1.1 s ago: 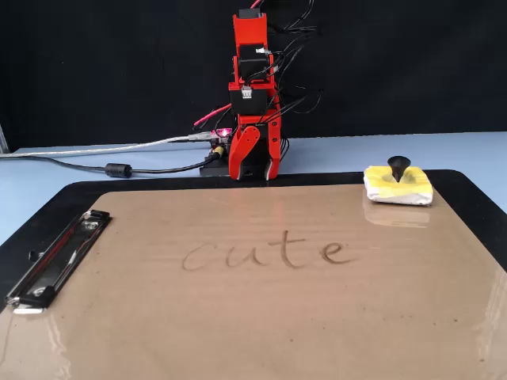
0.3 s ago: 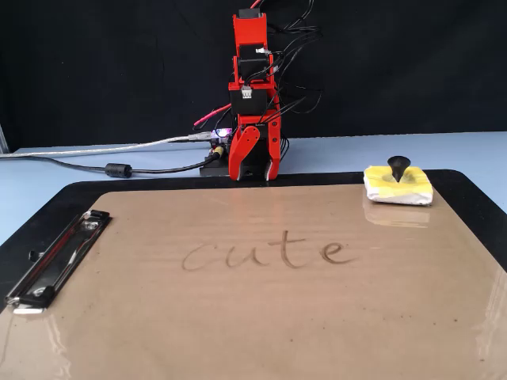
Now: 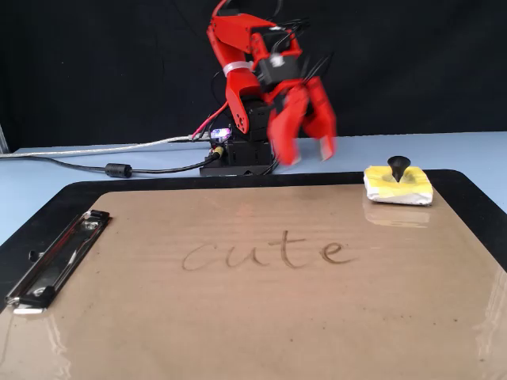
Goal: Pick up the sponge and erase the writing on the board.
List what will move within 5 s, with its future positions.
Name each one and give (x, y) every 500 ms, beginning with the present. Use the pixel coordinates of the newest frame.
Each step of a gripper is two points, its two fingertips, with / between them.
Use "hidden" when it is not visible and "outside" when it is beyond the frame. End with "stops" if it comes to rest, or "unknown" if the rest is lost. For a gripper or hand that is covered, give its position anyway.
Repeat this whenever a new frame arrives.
yellow and white sponge with black knob: (398, 184) (398, 184) (398, 184) (398, 184) (384, 187) (360, 194) (331, 201) (281, 213) (236, 227) (212, 252) (159, 284)
red robot gripper: (292, 162)/(326, 158) (379, 125)/(398, 115) (398, 141)/(413, 130) (401, 174)/(416, 163) (388, 190)/(403, 180) (365, 194)/(378, 187) (334, 201)/(346, 196) (274, 215)/(287, 212) (221, 230)/(233, 230) (191, 251)/(201, 251) (131, 280)/(143, 282)

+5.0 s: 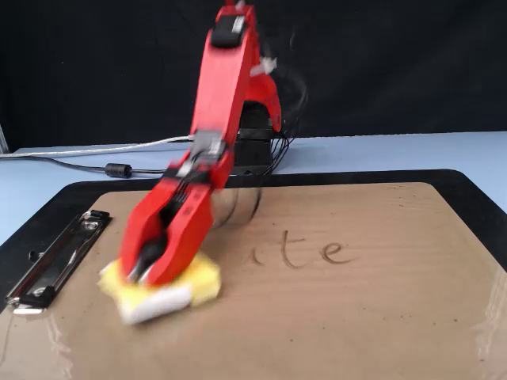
yellow and white sponge with black knob: (159, 284) (216, 246) (252, 239) (275, 251) (301, 249) (326, 247) (350, 242) (368, 219) (388, 199) (402, 188) (402, 187)
red robot gripper: (131, 280)/(143, 282) (197, 244)/(209, 245) (240, 240)/(252, 240) (267, 254)/(280, 253) (298, 252)/(311, 250) (329, 251)/(343, 247) (358, 245)/(372, 240) (380, 221)/(392, 215) (404, 200)/(414, 193) (413, 187)/(428, 174) (402, 184)/(428, 161)

